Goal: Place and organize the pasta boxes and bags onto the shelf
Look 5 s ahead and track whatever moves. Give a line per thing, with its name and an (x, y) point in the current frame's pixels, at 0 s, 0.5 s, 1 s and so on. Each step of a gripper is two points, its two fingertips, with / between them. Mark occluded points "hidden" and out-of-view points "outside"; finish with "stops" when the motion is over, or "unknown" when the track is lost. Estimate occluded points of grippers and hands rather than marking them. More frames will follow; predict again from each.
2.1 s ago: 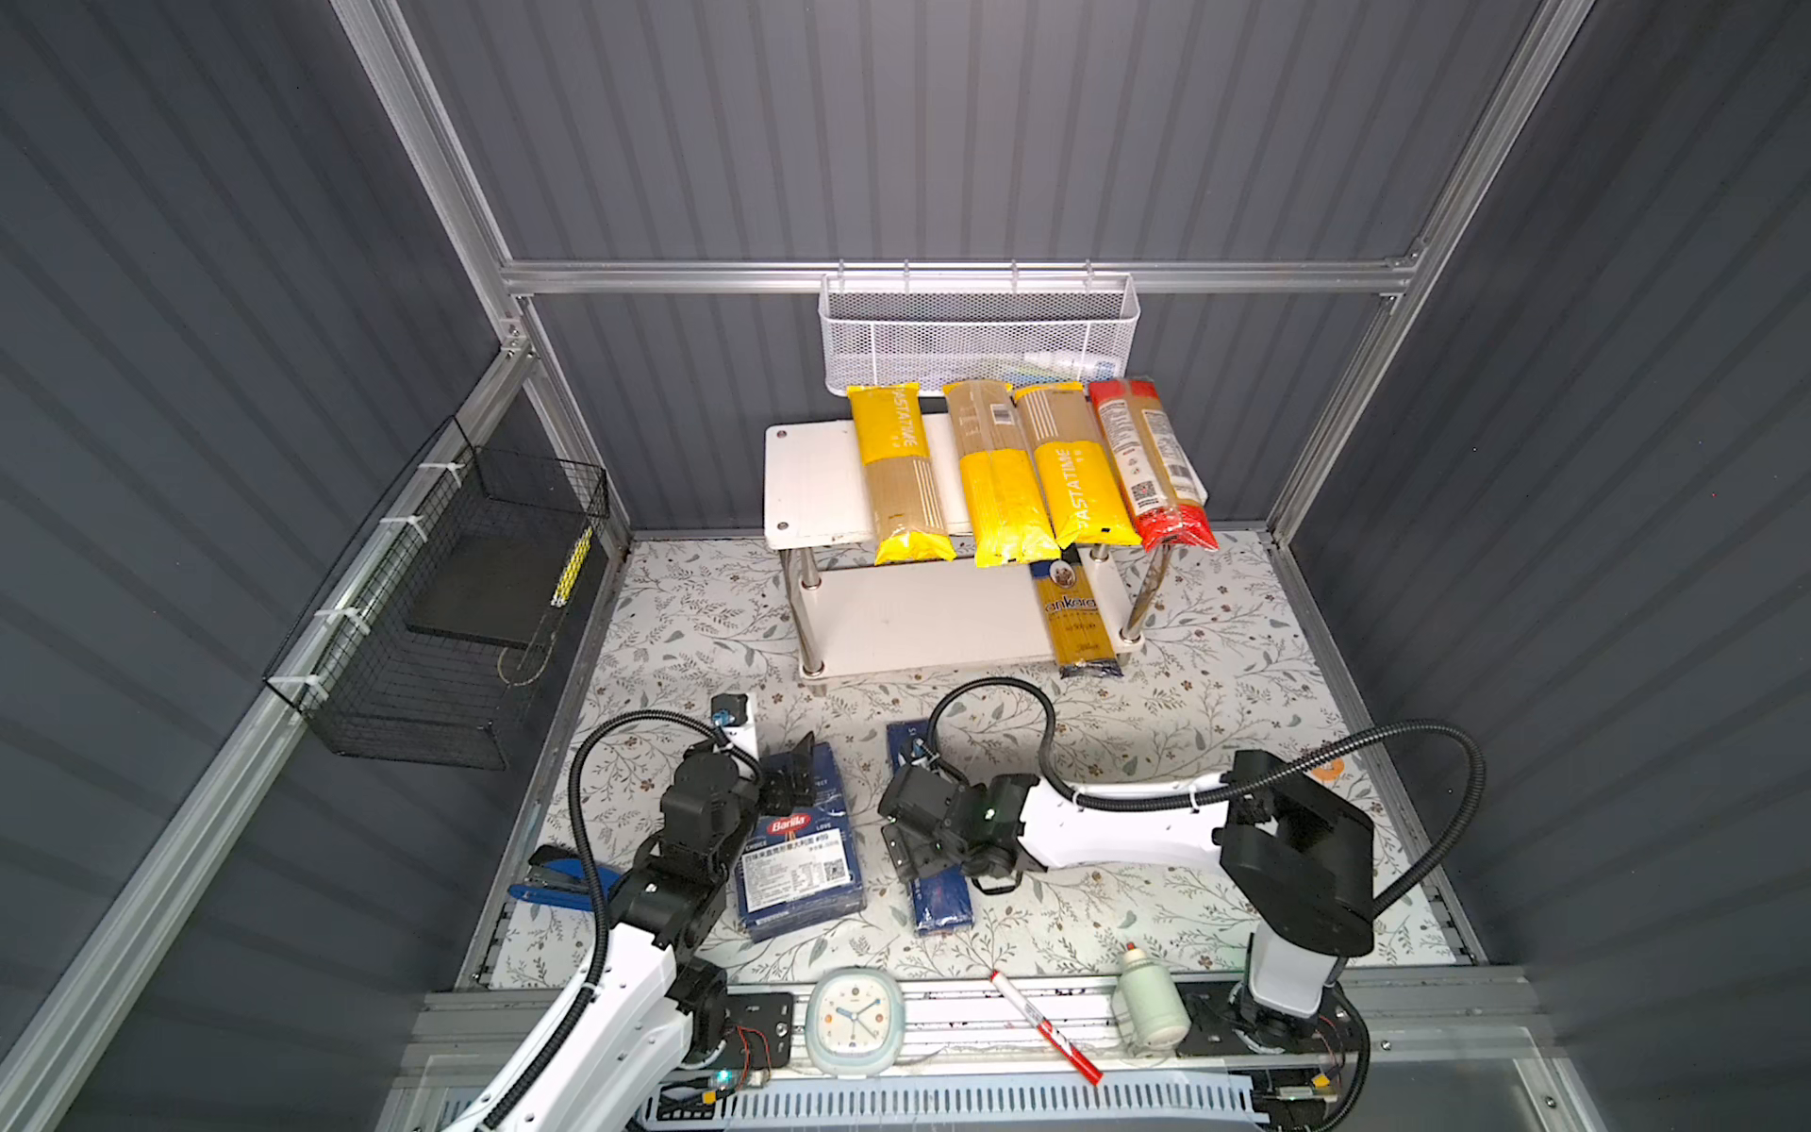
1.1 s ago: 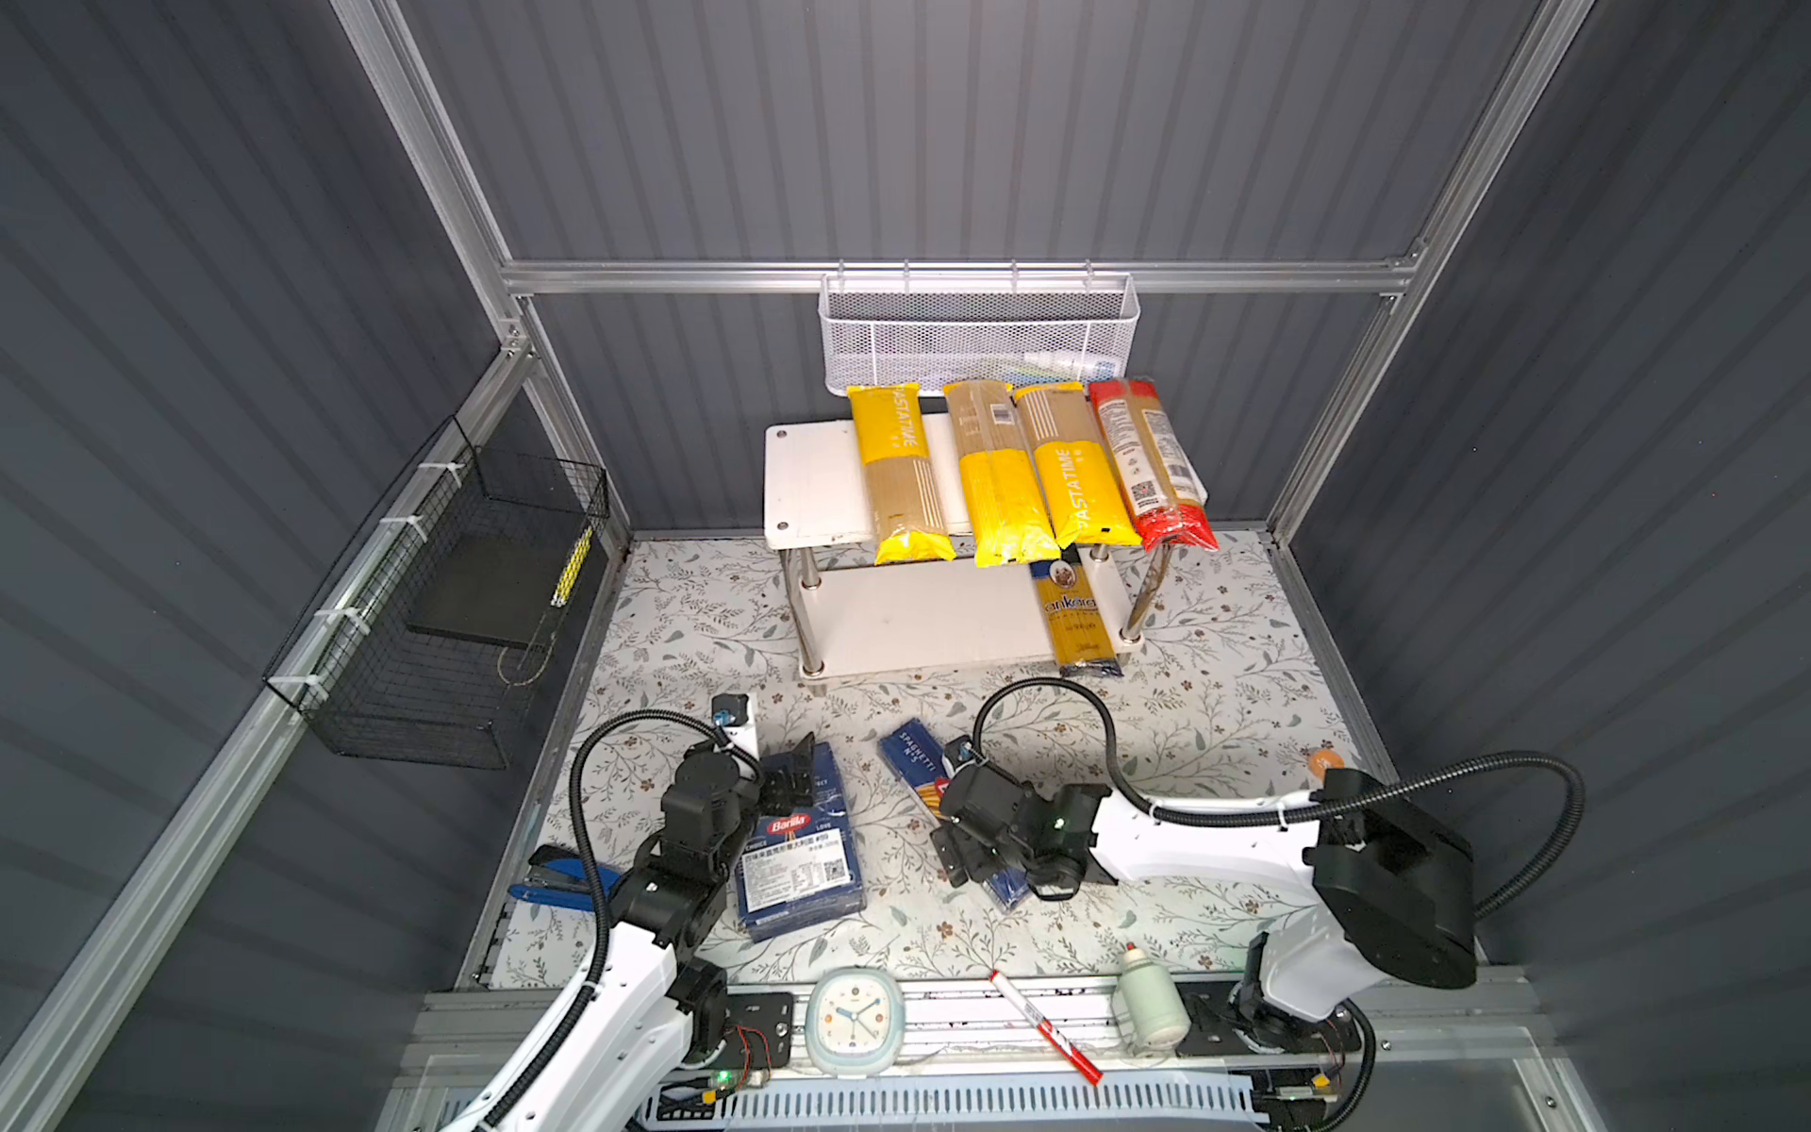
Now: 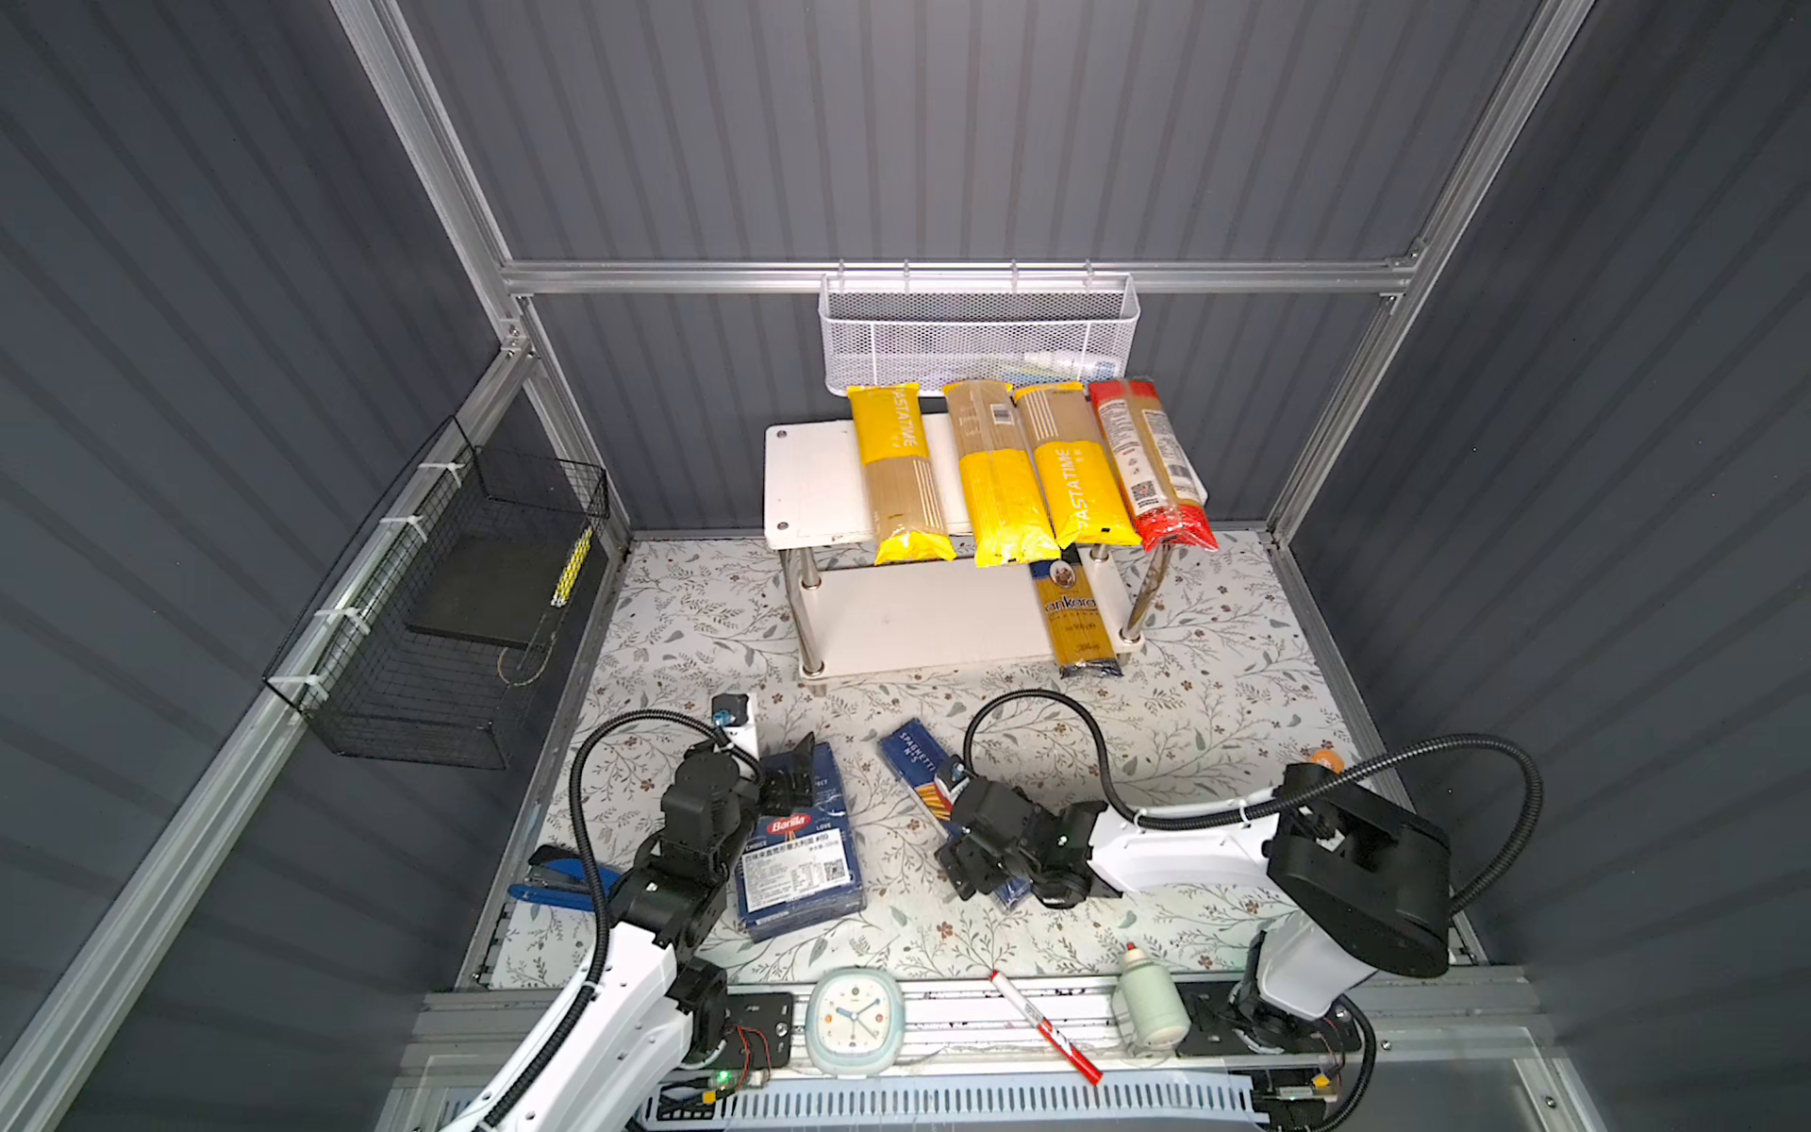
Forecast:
narrow blue spaghetti box: (954, 812) (954, 809) (958, 800) (982, 766) (1006, 732) (1021, 685) (1026, 641) (1024, 617) stops
right gripper: (956, 889)/(996, 846) (961, 878)/(999, 843) (969, 862)/(1006, 835) (990, 830)/(1029, 808) (1010, 797)/(1052, 781) (1020, 746)/(1063, 734) (1020, 696)/(1062, 688) (1016, 668)/(1055, 662) (1013, 659)/(1053, 654) (1009, 639)/(1048, 633) (1007, 656)/(1036, 642)

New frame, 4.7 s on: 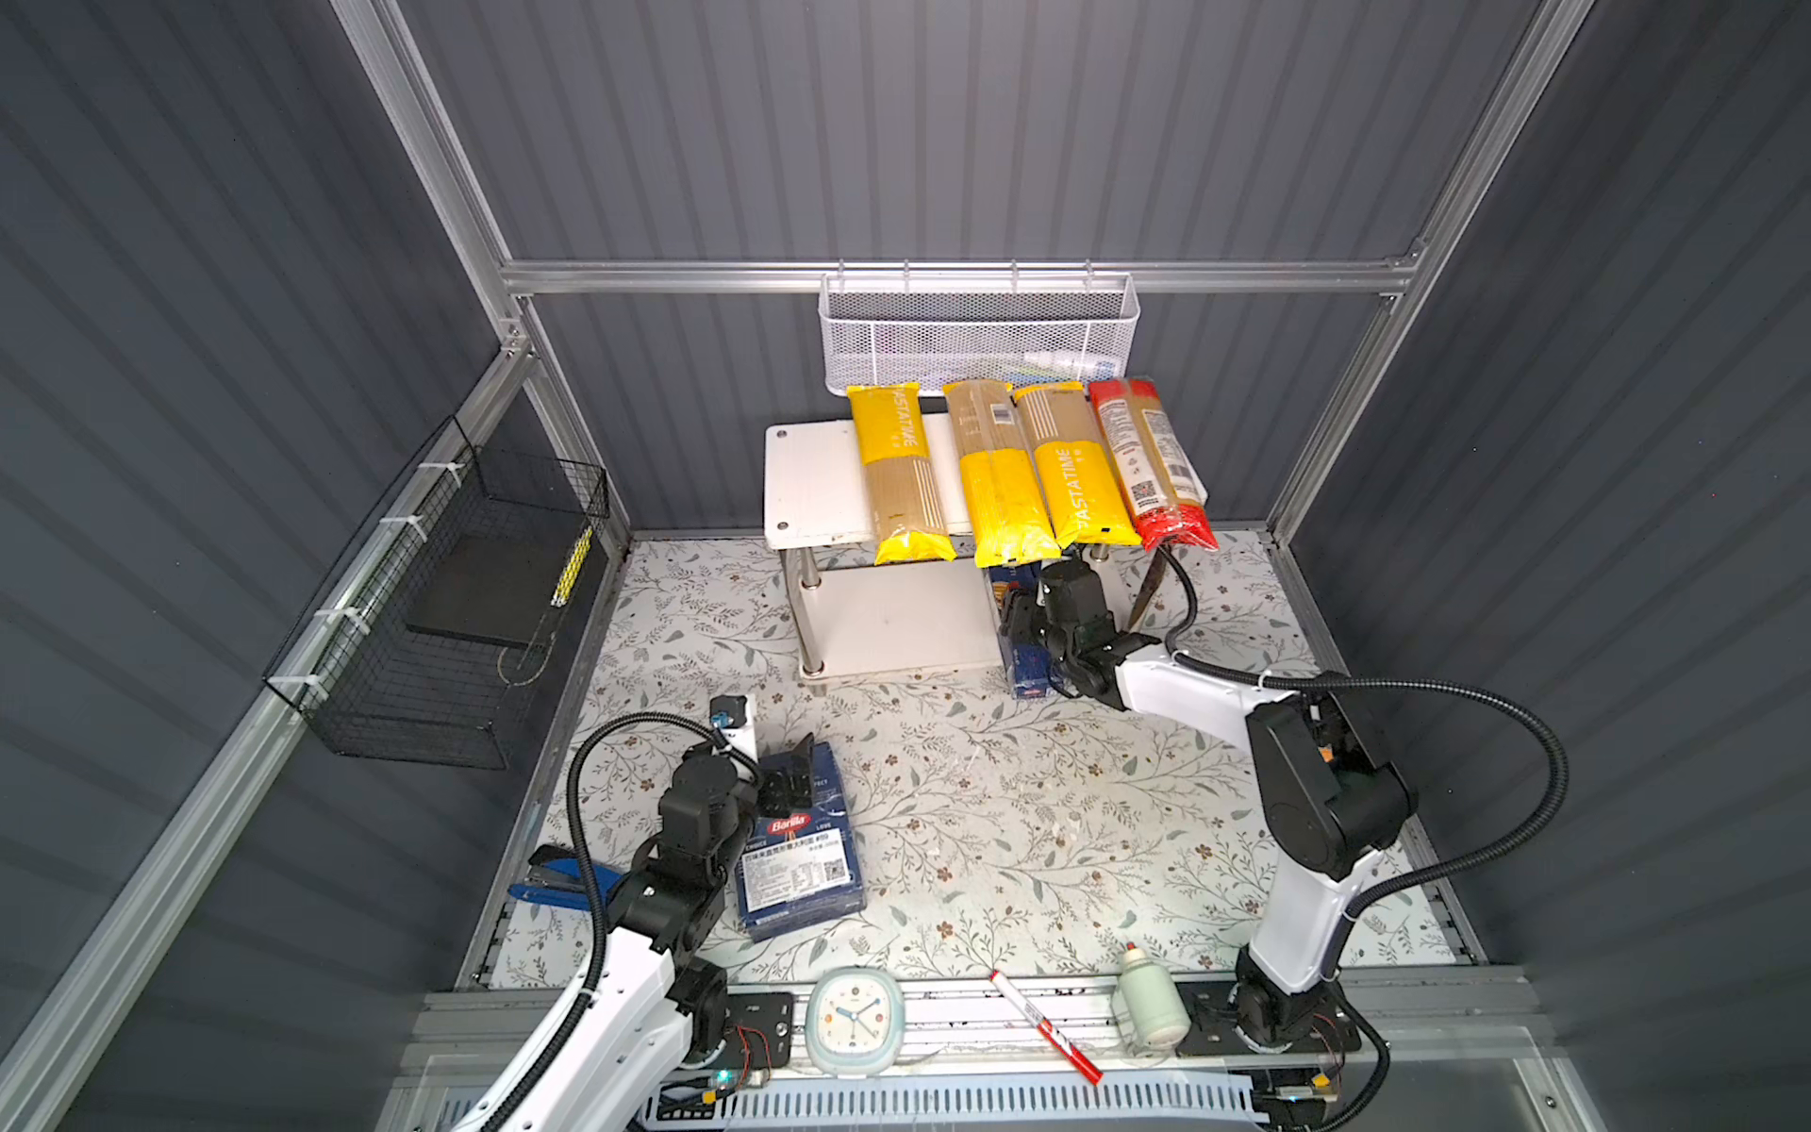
wide blue pasta box: (795, 841) (795, 841) (795, 841) (795, 841) (795, 841) (795, 841) (795, 841) (795, 841) (799, 838) (819, 828) (839, 818)
left gripper: (809, 736)/(809, 790) (808, 736)/(808, 791) (807, 736)/(807, 792) (804, 737)/(804, 793) (801, 737)/(801, 794) (798, 738)/(798, 795) (791, 751)/(797, 802) (782, 766)/(796, 811) (778, 780)/(798, 820) (790, 791)/(811, 833) (802, 801)/(824, 845)
right gripper: (1007, 631)/(1047, 625) (1007, 672)/(1029, 654) (1007, 713)/(1011, 682) (1007, 733)/(996, 694) (1006, 747)/(982, 703) (1005, 761)/(968, 711) (971, 797)/(931, 750) (930, 839)/(889, 795) (897, 866)/(856, 825) (895, 835)/(866, 791) (893, 805)/(875, 757)

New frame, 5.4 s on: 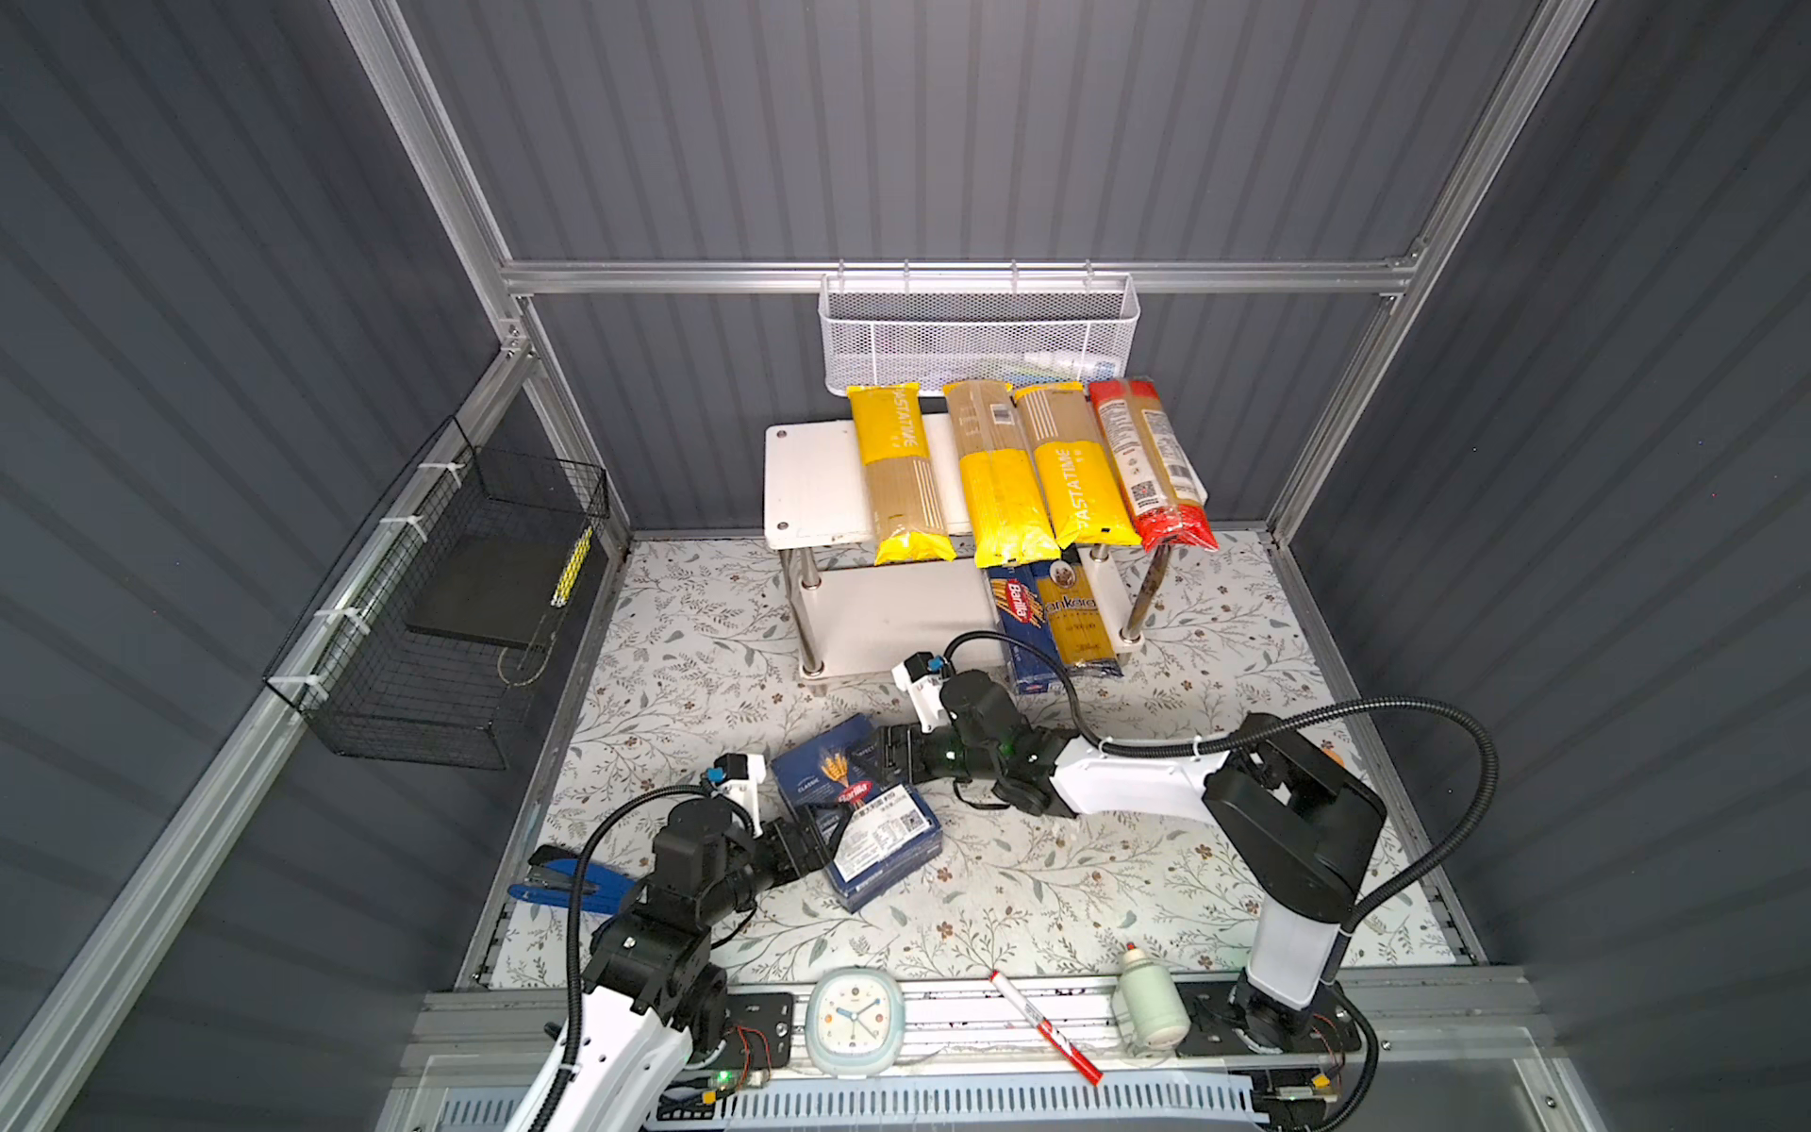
wide blue pasta box: (855, 809) (857, 809) (859, 809) (860, 809) (860, 805) (856, 801) (855, 801) (876, 792) (897, 784) stops
left gripper: (812, 809)/(835, 855) (820, 781)/(837, 827) (828, 753)/(839, 800) (838, 733)/(842, 781) (852, 750)/(850, 798) (839, 730)/(840, 778) (833, 720)/(838, 766) (856, 746)/(852, 794) (879, 773)/(865, 824) stops
right gripper: (891, 781)/(883, 730) (906, 823)/(885, 778) (920, 864)/(887, 825) (931, 893)/(889, 858) (933, 870)/(893, 832) (934, 859)/(892, 822) (932, 862)/(889, 823) (939, 841)/(905, 798) (951, 820)/(925, 775) (967, 830)/(935, 785) (965, 831)/(933, 786)

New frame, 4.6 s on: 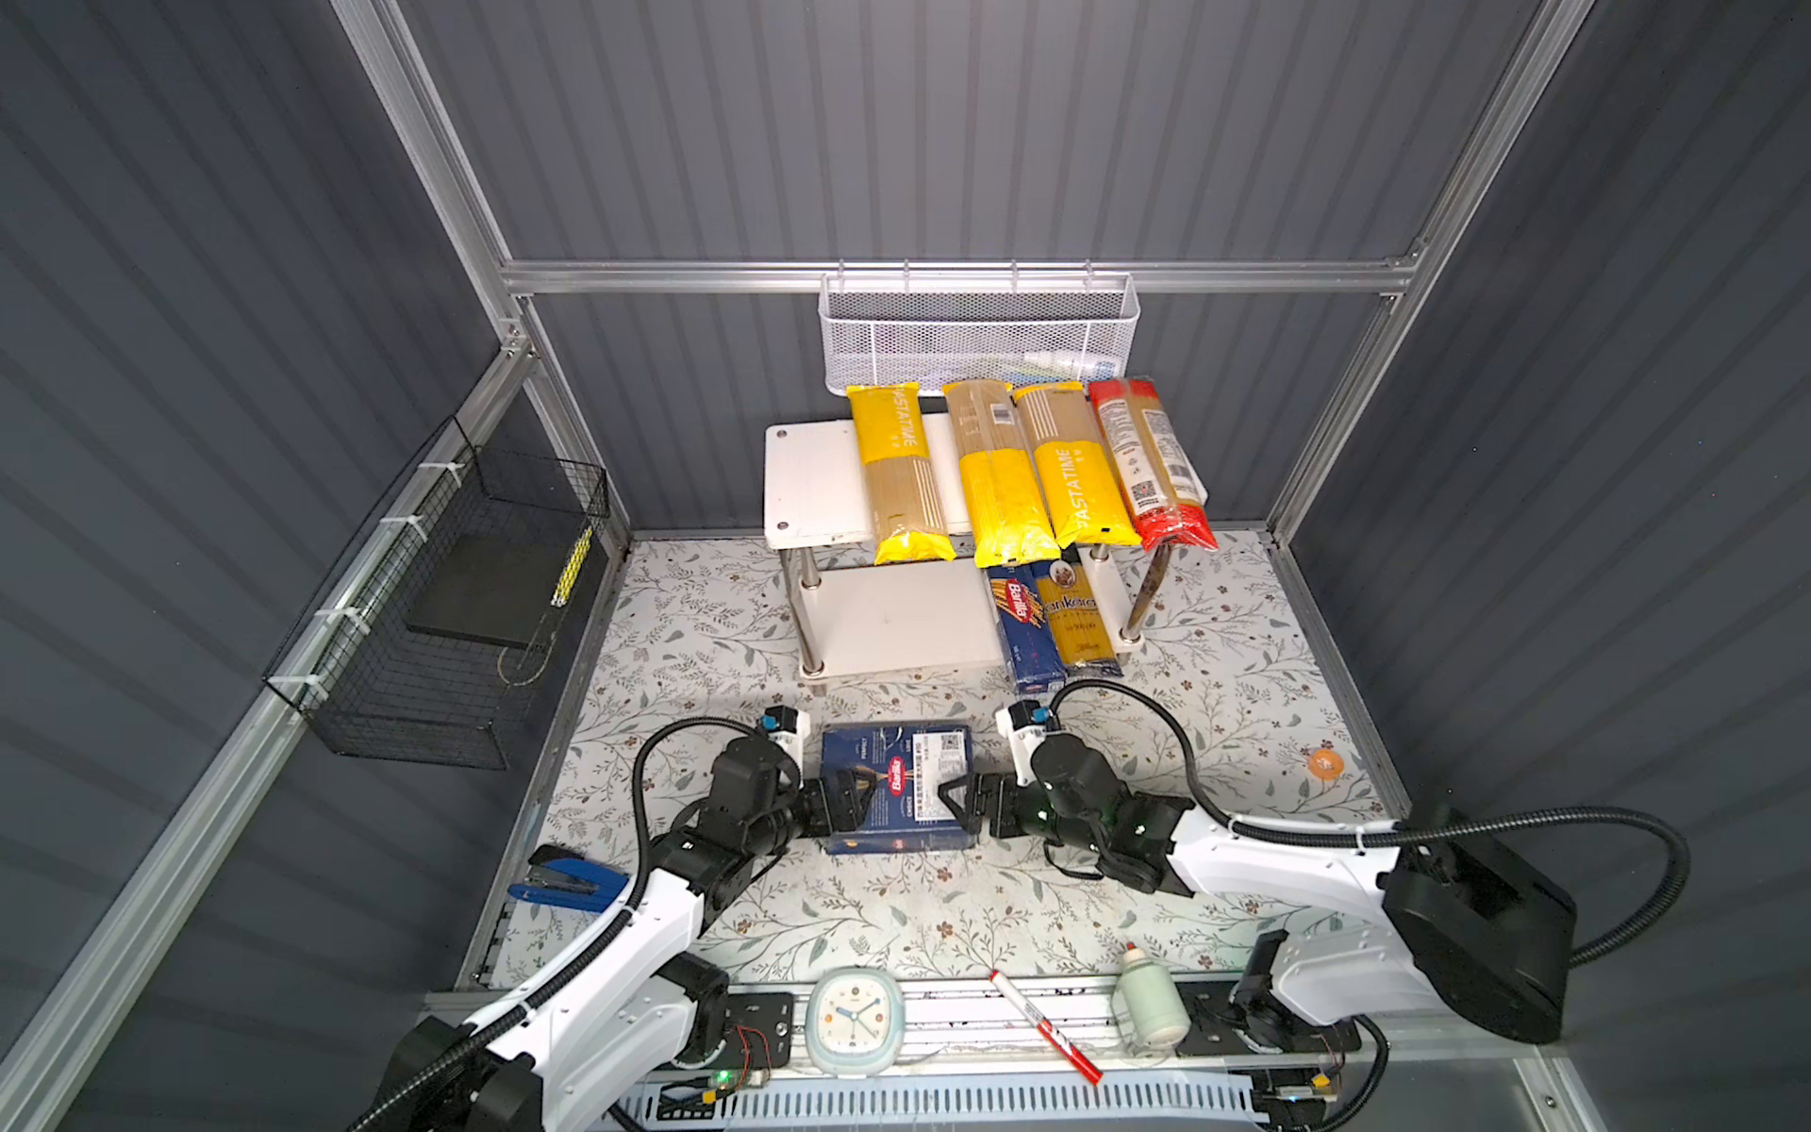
wide blue pasta box: (897, 784) (900, 779) (903, 774) (905, 770) (907, 754) (908, 739) (911, 712) (914, 680) (913, 661) (907, 667) (912, 652)
left gripper: (874, 773)/(863, 824) (876, 770)/(863, 821) (878, 767)/(863, 818) (880, 764)/(863, 815) (884, 746)/(867, 797) (887, 729)/(870, 780) (890, 711)/(876, 760) (892, 693)/(883, 741) (897, 681)/(886, 728) (897, 675)/(886, 716) (901, 644)/(890, 688)
right gripper: (971, 832)/(937, 787) (964, 830)/(932, 786) (957, 828)/(927, 785) (951, 826)/(923, 784) (951, 806)/(924, 763) (951, 786)/(925, 741) (947, 749)/(922, 703) (943, 706)/(917, 657) (946, 689)/(920, 639) stops

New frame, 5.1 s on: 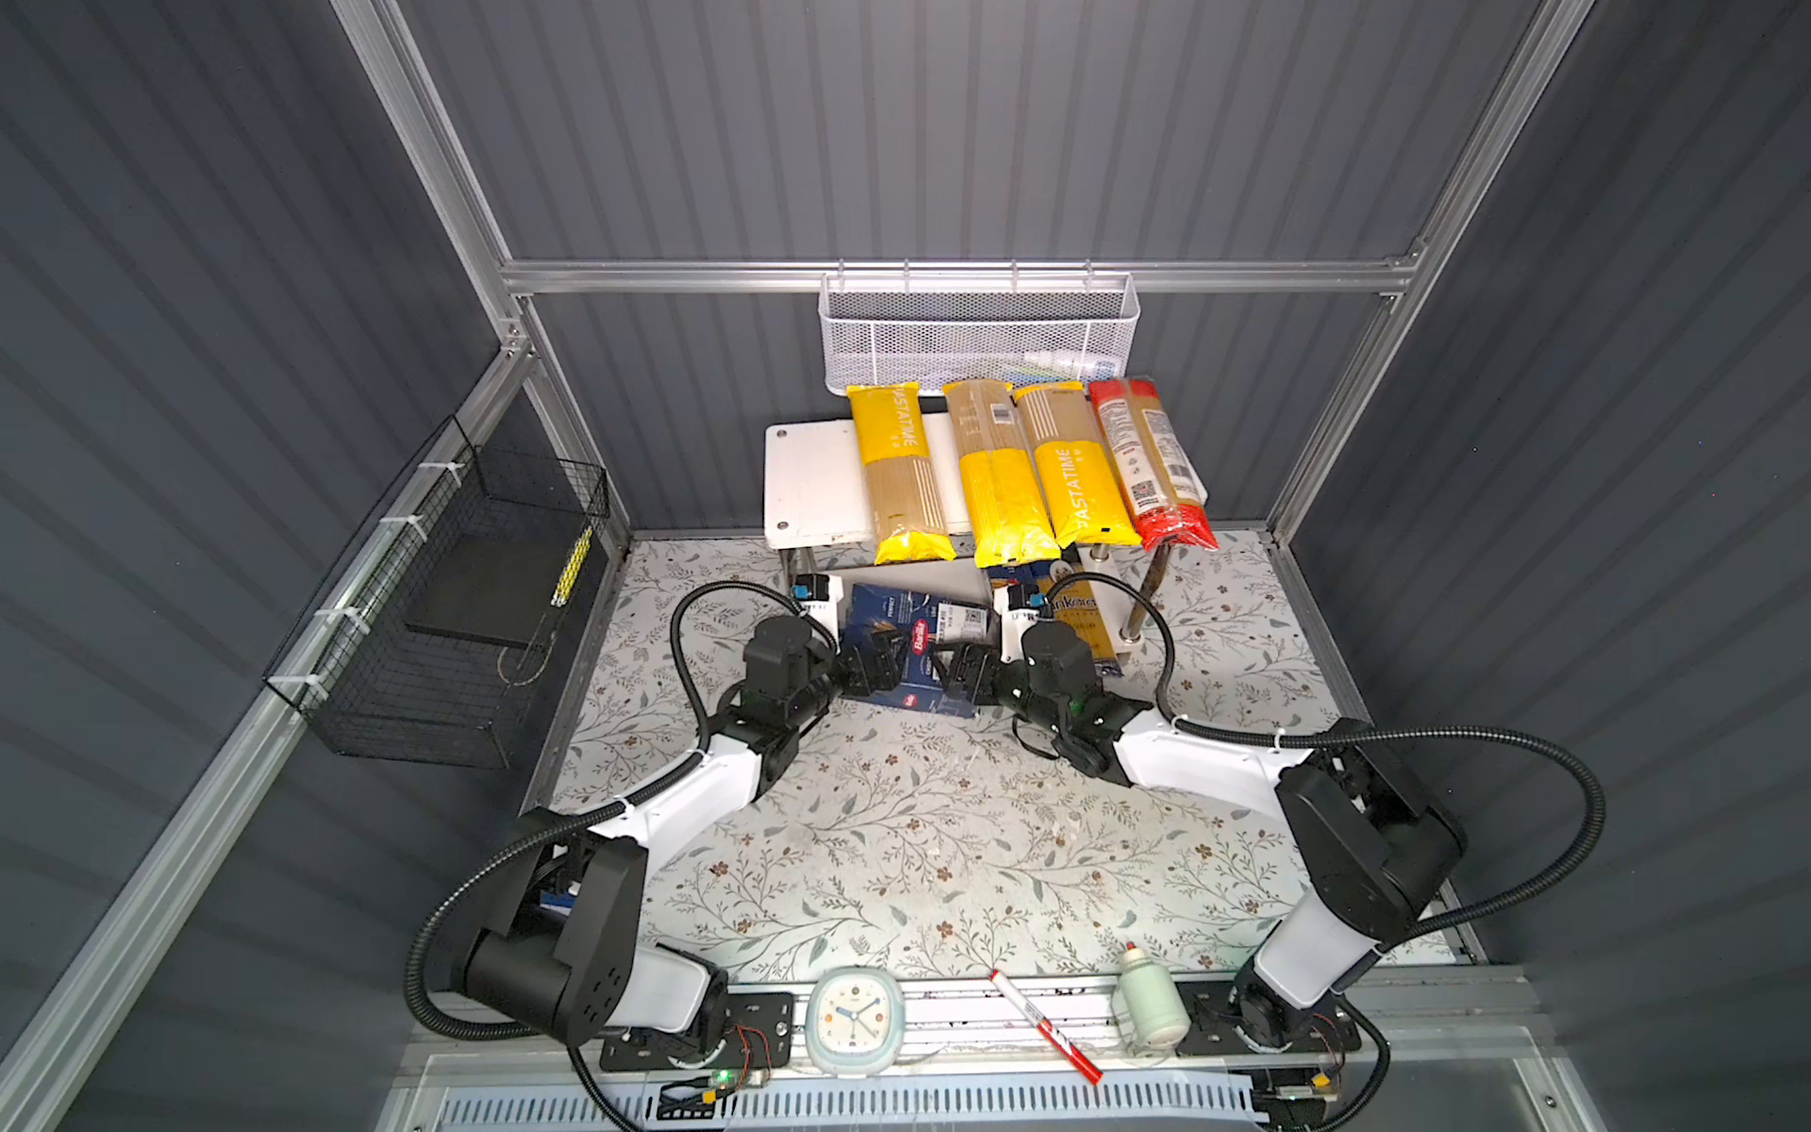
wide blue pasta box: (914, 648) (908, 648) (914, 642) (914, 642) (909, 645) (908, 645) (908, 645) (911, 633) (913, 617) stops
left gripper: (903, 637)/(891, 682) (903, 642)/(894, 685) (908, 634)/(900, 676) (905, 634)/(897, 676) (894, 627)/(888, 669) (851, 666)/(850, 713) (804, 719)/(809, 772) (794, 730)/(801, 784) stops
right gripper: (951, 693)/(931, 648) (945, 676)/(923, 634) (951, 665)/(928, 623) (956, 668)/(931, 625) (973, 682)/(945, 642) (954, 741)/(918, 697) (903, 751)/(866, 710) (891, 734)/(855, 696) (891, 714)/(855, 677) (906, 710)/(869, 675) (923, 707)/(888, 674)

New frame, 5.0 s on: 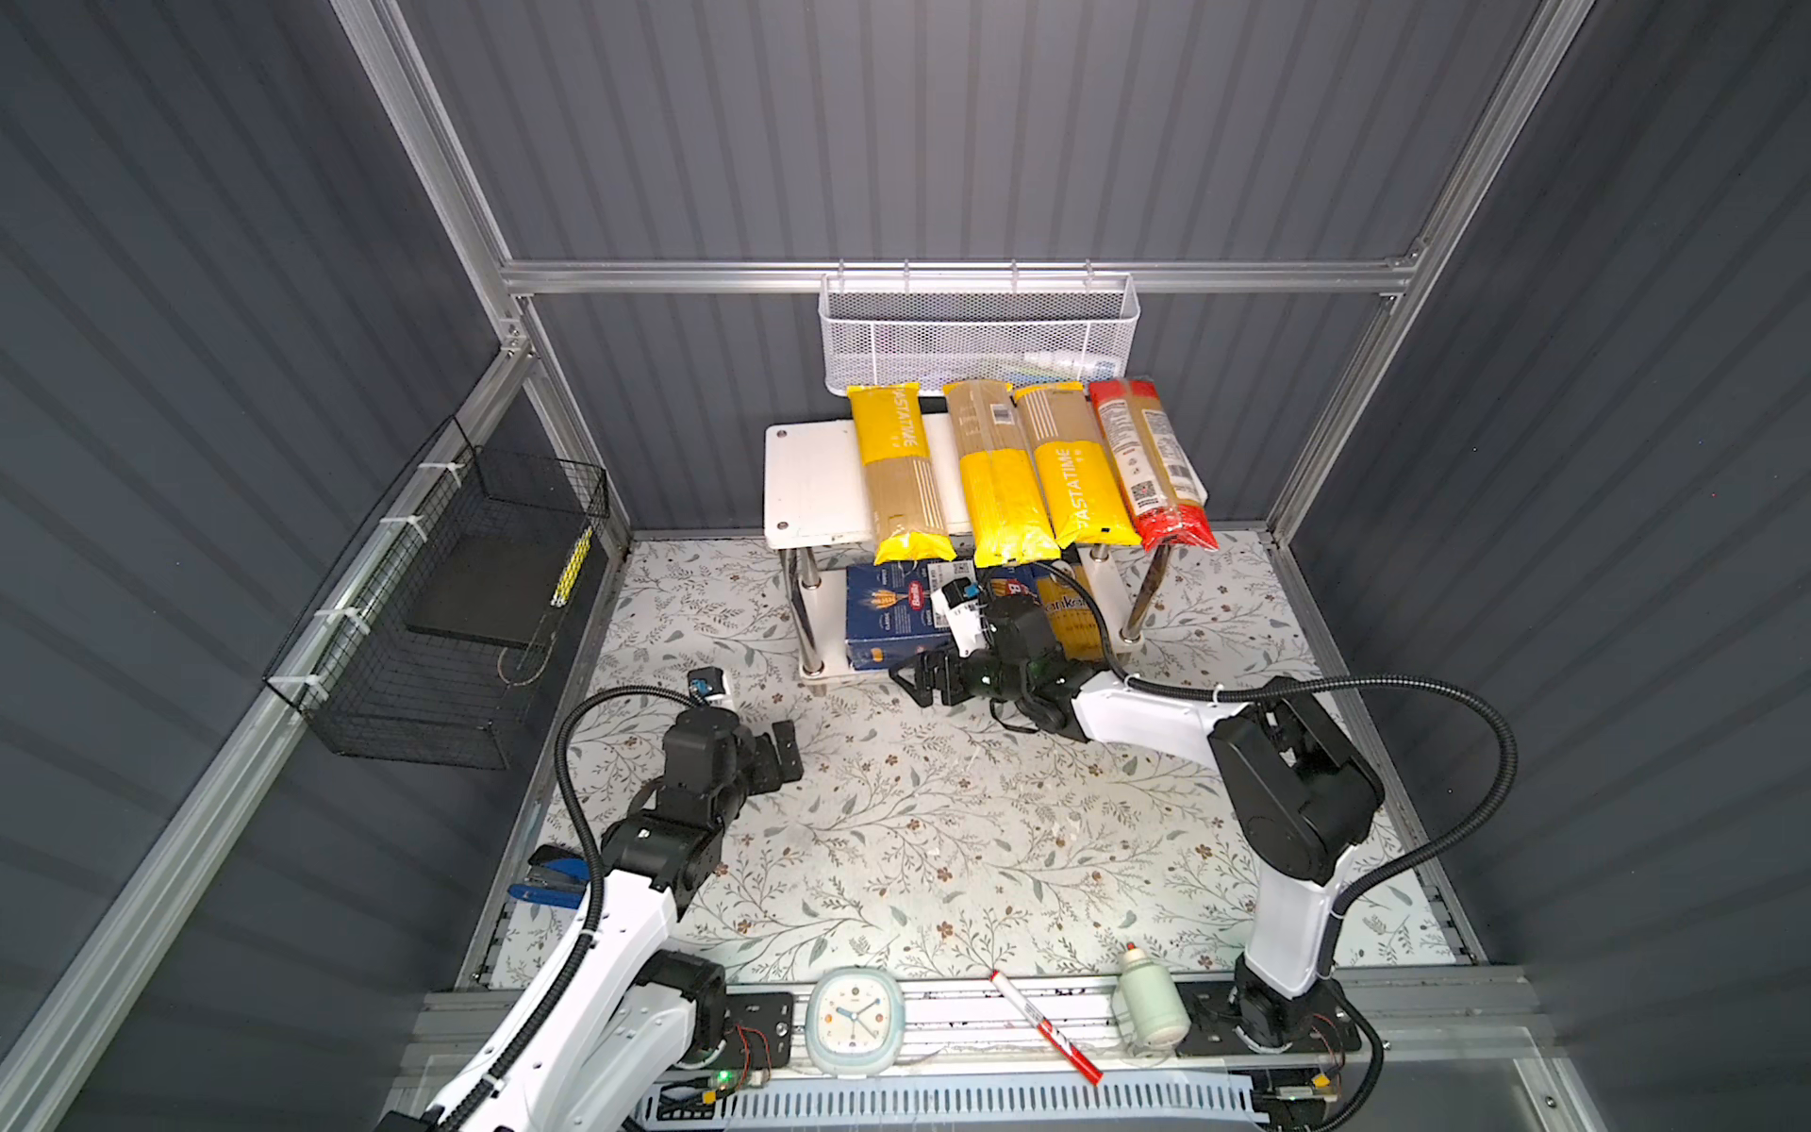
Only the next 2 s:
left gripper: (789, 722)/(798, 775) (789, 716)/(798, 770) (723, 690)/(745, 738) (724, 701)/(744, 746) (752, 692)/(764, 739)
right gripper: (923, 707)/(888, 674) (917, 702)/(883, 668) (1009, 763)/(983, 715) (1156, 743)/(1168, 698) (1170, 734)/(1184, 688)

